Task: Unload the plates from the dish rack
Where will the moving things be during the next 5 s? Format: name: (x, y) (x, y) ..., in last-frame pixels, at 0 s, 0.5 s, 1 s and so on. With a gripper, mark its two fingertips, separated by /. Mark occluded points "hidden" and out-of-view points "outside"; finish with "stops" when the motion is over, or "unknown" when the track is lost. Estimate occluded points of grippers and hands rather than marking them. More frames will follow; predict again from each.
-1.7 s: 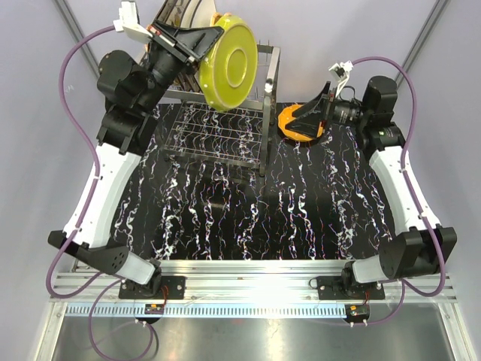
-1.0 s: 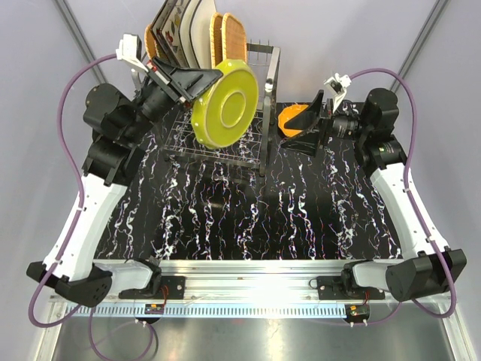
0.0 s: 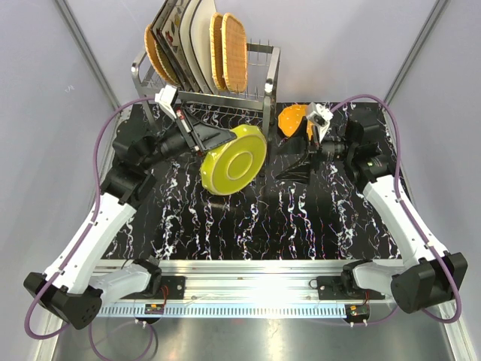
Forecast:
green dotted plate: (234, 160) (236, 166) (238, 169) (240, 170) (240, 171) (249, 175) (270, 175) hidden hidden (301, 114) (299, 119)
robot's left gripper: (235, 134)/(235, 133) (238, 143)/(239, 143) (241, 146)/(241, 145) (244, 146)/(244, 146) (244, 147)/(244, 146) (234, 140)/(232, 138) (208, 134)/(220, 134) (165, 159)/(188, 154) (158, 173)/(181, 166) (149, 183)/(171, 173) (147, 185)/(169, 174)
robot's right gripper: (275, 176)/(274, 153) (265, 174)/(263, 153) (261, 176)/(254, 152) (255, 181)/(248, 165) (254, 179)/(250, 172) (259, 186)/(257, 180) (268, 185)/(269, 180) (306, 180)/(310, 175) (320, 145)/(323, 141) (305, 127)/(306, 122) (302, 131)/(304, 126)

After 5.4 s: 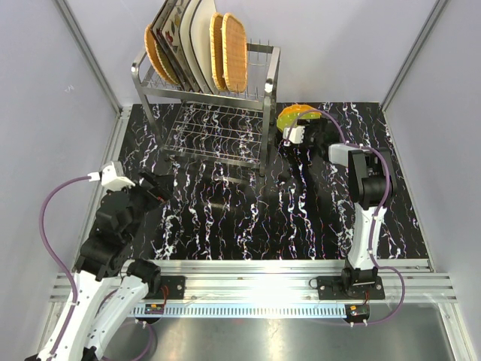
robot's left gripper: (150, 186)/(172, 175) (153, 185)/(175, 174) (155, 184)/(176, 173) (155, 184)/(176, 173) (156, 185)/(177, 174) (157, 185)/(177, 174) (159, 172)/(181, 160) (161, 125)/(186, 115) (185, 85)/(208, 76) (215, 63)/(234, 56) (216, 63)/(234, 57)
robot's right gripper: (304, 135)/(306, 121) (309, 139)/(313, 118) (312, 151)/(315, 130) (309, 141)/(319, 122) (311, 141)/(324, 124) (303, 145)/(318, 131) (295, 158)/(309, 146) (294, 164)/(306, 153) stops

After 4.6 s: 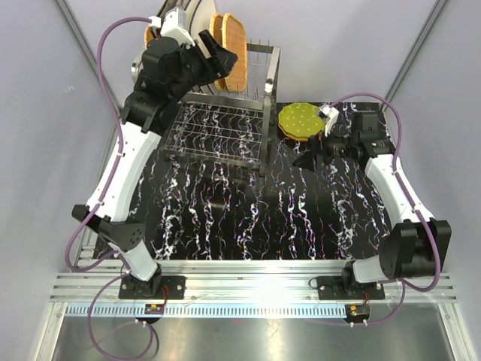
square orange wicker plate: (234, 53) (234, 53) (235, 53) (238, 52) (240, 51) (240, 41) (240, 16) (232, 15) (235, 46) (247, 105) (250, 126)
robot's left gripper: (215, 62)/(234, 55) (217, 63)/(234, 57) (223, 64)/(238, 61) (227, 63)/(231, 63) (228, 59)/(230, 59) (229, 50)/(231, 51) (223, 18)/(225, 18) (217, 14)/(219, 14) (213, 47)/(214, 47) (224, 106)/(226, 106) (227, 125)/(228, 125)
robot's right gripper: (294, 163)/(306, 152) (293, 163)/(306, 151) (293, 163)/(305, 152) (293, 163)/(305, 152) (293, 162)/(305, 152) (293, 162)/(305, 152) (293, 162)/(305, 152) (293, 158)/(304, 146) (294, 142)/(304, 128) (294, 130)/(301, 123) (284, 132)/(290, 130)

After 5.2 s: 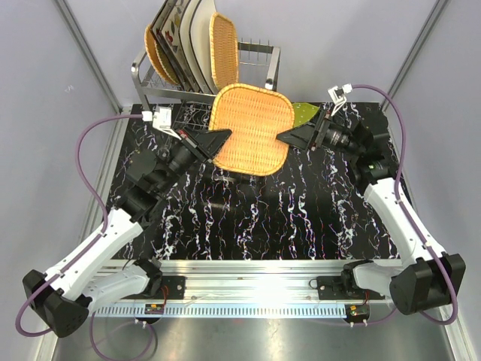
square orange wicker plate: (251, 129) (252, 135) (249, 141) (269, 157) (297, 161) (319, 160) (332, 153) (346, 147) (356, 132) (358, 126) (356, 128)
robot's left gripper: (229, 129)/(230, 129) (229, 135)/(230, 135) (223, 138)/(228, 138) (194, 154)/(208, 153) (179, 169)/(197, 165) (176, 175)/(195, 170) (174, 176)/(193, 170) (172, 176)/(192, 169) (174, 178)/(194, 171) (173, 180)/(192, 171) (171, 180)/(190, 171)
robot's right gripper: (278, 135)/(283, 134) (275, 135)/(276, 135) (273, 138)/(274, 138) (291, 148)/(292, 148) (317, 159)/(318, 160) (342, 155)/(343, 156) (352, 150)/(353, 152) (363, 148)/(364, 150) (371, 134)/(372, 136) (373, 129)/(375, 133) (366, 133)/(375, 147)

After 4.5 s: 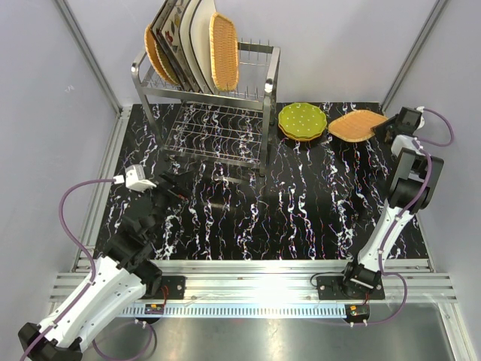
robot's left gripper: (173, 180)/(192, 171) (171, 180)/(190, 171) (162, 177)/(183, 167) (159, 142)/(186, 134) (181, 100)/(211, 97) (196, 70)/(225, 67) (209, 64)/(234, 61) (207, 66)/(229, 62) (212, 65)/(225, 63) (213, 59)/(215, 59) (214, 48)/(216, 48)
robot's right gripper: (373, 129)/(375, 133) (366, 133)/(375, 147) (362, 139)/(377, 154) (352, 144)/(370, 151) (329, 150)/(347, 149) (317, 151)/(333, 147) (316, 153)/(332, 150) stops

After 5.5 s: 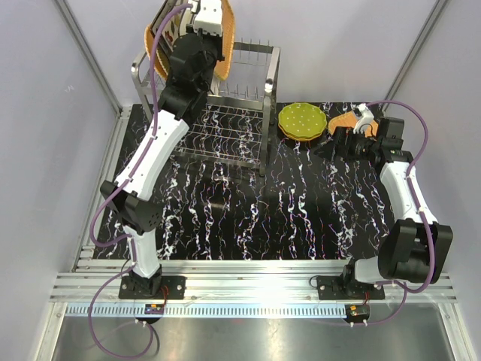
square orange wicker plate: (223, 38) (225, 34) (225, 31) (232, 43) (246, 75) (258, 101) (264, 114) (266, 120) (277, 124) (301, 137) (318, 143)
robot's left gripper: (212, 27)/(214, 28) (212, 22)/(214, 22) (199, 6)/(202, 6) (210, 34)/(211, 34) (224, 77)/(225, 77) (229, 94)/(230, 94) (237, 103)/(238, 103) (240, 109)/(241, 109) (223, 109)/(236, 109) (192, 125)/(212, 128) (171, 150)/(193, 148)
robot's right gripper: (315, 152)/(331, 151) (315, 151)/(331, 151) (315, 145)/(331, 144) (314, 126)/(323, 122) (303, 124)/(309, 115) (292, 127)/(296, 124) (284, 128)/(288, 126) (284, 126)/(285, 126) (292, 131)/(292, 131) (320, 141)/(321, 141) (334, 148)/(335, 149)

